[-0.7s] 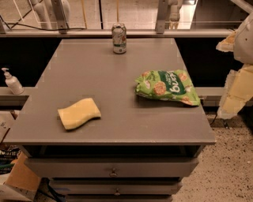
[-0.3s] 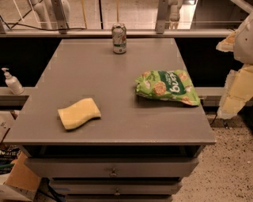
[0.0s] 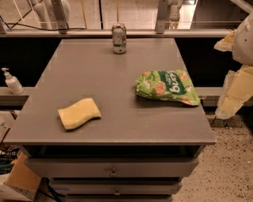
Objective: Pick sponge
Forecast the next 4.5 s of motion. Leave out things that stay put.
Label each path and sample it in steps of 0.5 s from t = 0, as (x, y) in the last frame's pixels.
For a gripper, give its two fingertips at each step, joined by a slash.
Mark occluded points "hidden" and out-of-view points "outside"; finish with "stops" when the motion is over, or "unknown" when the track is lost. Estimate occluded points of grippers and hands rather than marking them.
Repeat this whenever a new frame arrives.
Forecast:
yellow sponge: (79, 114) (79, 114) (79, 114) (79, 114) (79, 114) (79, 114) (78, 113) (76, 106) (71, 98) (62, 89)
robot gripper with cream fingers: (222, 117)/(215, 47) (186, 123)/(180, 56) (150, 128)/(146, 64) (122, 131)/(120, 71) (107, 130)/(106, 75) (94, 129)/(95, 82) (89, 119)/(89, 95) (88, 110)/(88, 91) (83, 102)/(83, 85) (75, 93)/(76, 77)

